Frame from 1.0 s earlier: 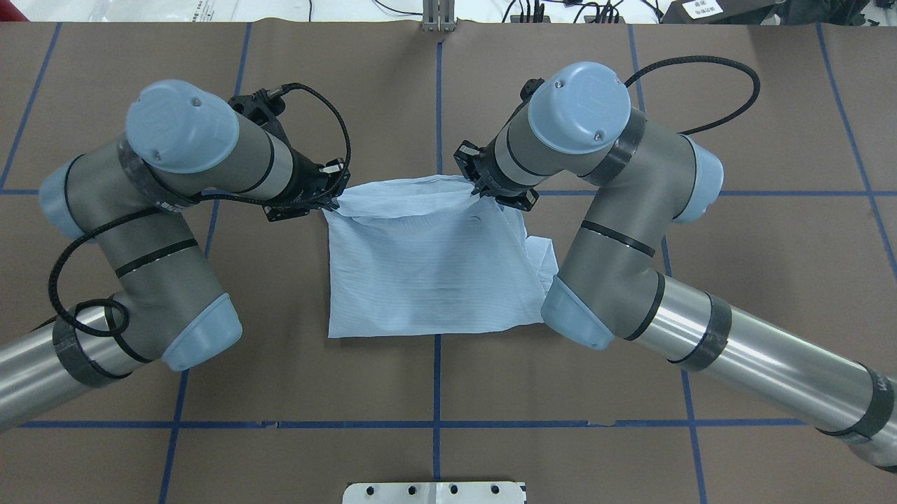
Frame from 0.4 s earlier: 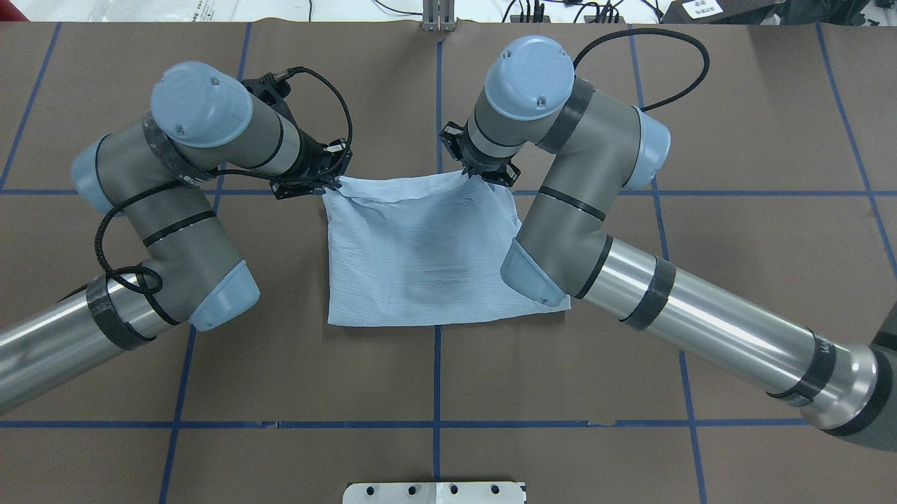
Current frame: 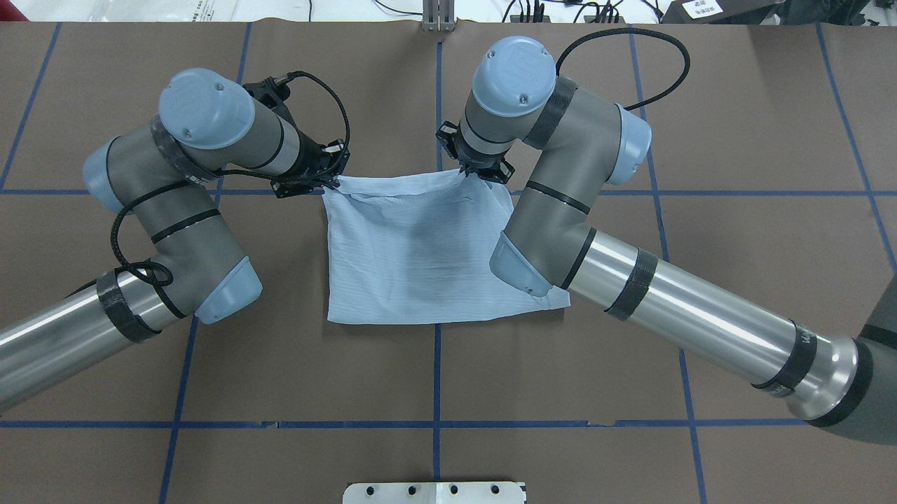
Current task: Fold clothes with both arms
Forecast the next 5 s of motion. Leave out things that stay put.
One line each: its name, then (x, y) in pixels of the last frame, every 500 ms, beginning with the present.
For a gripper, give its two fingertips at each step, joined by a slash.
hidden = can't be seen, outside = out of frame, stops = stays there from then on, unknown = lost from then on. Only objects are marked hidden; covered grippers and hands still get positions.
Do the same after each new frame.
robot's left gripper: (334, 182)/(335, 182) (339, 180)/(341, 179) (305, 178)/(346, 153) (233, 151)/(282, 132) (91, 99)/(151, 101) outside outside outside outside stops
robot's right gripper: (465, 170)/(466, 171) (461, 167)/(464, 169) (469, 134)/(506, 159) (562, 108)/(610, 125) (736, 109)/(789, 108) (887, 141)/outside outside outside outside outside outside

